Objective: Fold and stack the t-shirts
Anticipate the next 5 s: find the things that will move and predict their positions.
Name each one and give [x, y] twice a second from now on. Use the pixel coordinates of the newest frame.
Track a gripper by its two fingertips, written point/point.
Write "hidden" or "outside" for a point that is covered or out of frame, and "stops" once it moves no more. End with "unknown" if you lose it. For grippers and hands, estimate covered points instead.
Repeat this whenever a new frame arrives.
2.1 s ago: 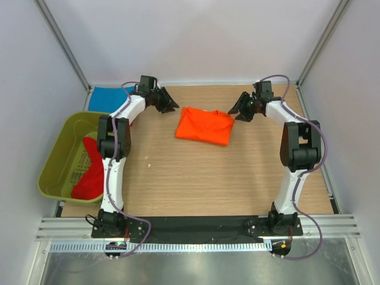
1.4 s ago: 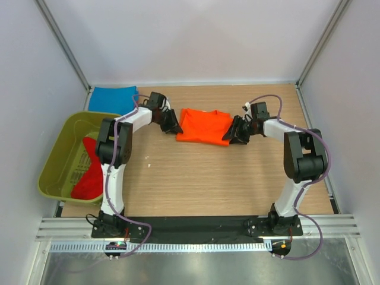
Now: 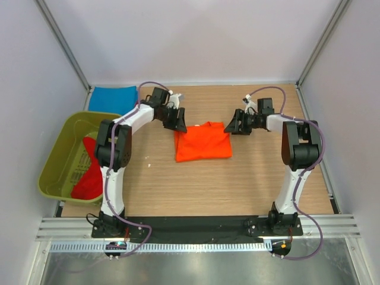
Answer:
orange t-shirt: [203, 142] [203, 142] [203, 142] [202, 142] [201, 140] [200, 139] [198, 136] [196, 132] [195, 127] [197, 122] [200, 122]
robot's left gripper: [180, 130]/[187, 131] [182, 131]/[187, 133] [178, 131]/[184, 132] [182, 130]/[183, 130] [183, 126]/[183, 126] [183, 127]/[183, 127] [178, 120]/[178, 120] [173, 113]/[173, 113] [174, 104]/[174, 104] [183, 98]/[184, 98] [174, 97]/[182, 96]
robot's right gripper: [225, 131]/[232, 133] [223, 130]/[227, 130] [222, 129]/[228, 130] [222, 128]/[227, 127] [224, 132]/[227, 131] [224, 133]/[224, 133] [220, 122]/[220, 122] [220, 116]/[220, 116] [220, 114]/[220, 114] [224, 118]/[225, 117] [231, 117]/[236, 117]

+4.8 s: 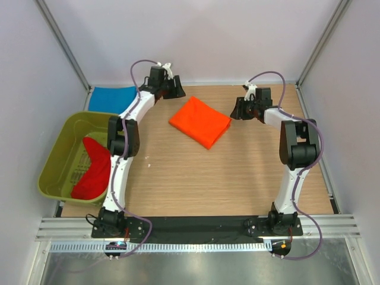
orange t-shirt: [200, 122] [200, 122] [200, 122] [202, 123] [199, 128] [194, 132] [191, 131] stops
robot's left gripper: [177, 95]/[185, 94] [176, 100]/[184, 99] [171, 113]/[180, 112] [169, 121]/[178, 121] [173, 140]/[174, 140] [170, 124]/[176, 123] [168, 119]/[173, 117] [167, 113]/[172, 110] [163, 136]/[169, 134] [164, 140]/[170, 138] [163, 147]/[166, 146]
robot's right gripper: [230, 116]/[236, 115] [225, 114]/[228, 114] [227, 122]/[230, 123] [228, 121]/[234, 124] [230, 141]/[236, 144] [224, 136]/[227, 137] [211, 139]/[213, 140] [209, 132]/[212, 133] [192, 139]/[193, 140] [196, 135]/[198, 136] [210, 120]/[211, 121]

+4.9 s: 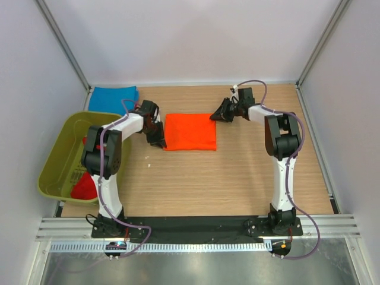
orange t-shirt: [190, 132] [190, 132] [190, 131] [190, 131] [193, 131] [194, 128] [185, 129] [165, 124] [138, 108] [120, 95] [112, 94]
robot's left gripper: [163, 147]/[166, 146] [160, 132]/[169, 130] [162, 133]/[170, 131] [167, 128]/[174, 125] [174, 127]/[176, 126] [178, 118]/[178, 118] [168, 119]/[168, 119] [153, 108]/[153, 108] [127, 92]/[127, 92] [101, 77]/[101, 77] [86, 87]/[98, 87]
robot's right gripper: [210, 119]/[211, 119] [213, 118]/[215, 120] [219, 113]/[222, 115] [220, 117]/[223, 119] [221, 118]/[224, 120] [222, 117]/[225, 118] [222, 119]/[226, 121] [223, 119]/[226, 121] [223, 119]/[227, 121] stops

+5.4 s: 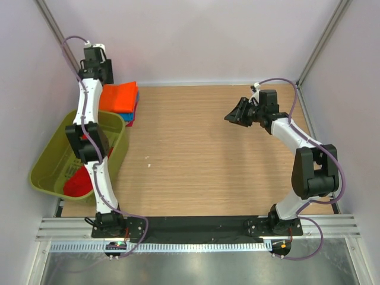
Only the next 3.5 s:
red t-shirt: [88, 167] [88, 167] [89, 167] [93, 166] [96, 166] stops
robot's left gripper: [96, 81]/[109, 80] [113, 108]/[126, 108] [120, 136]/[127, 136] [124, 130]/[128, 129] [114, 115]/[136, 111] [168, 127]/[185, 129] stops
robot's right gripper: [226, 118]/[230, 120] [226, 118]/[230, 120] [227, 115]/[232, 118] [228, 119]/[233, 121] [226, 117]/[240, 124] [236, 119]/[252, 124] [241, 127]/[259, 133] [242, 127]/[260, 132]

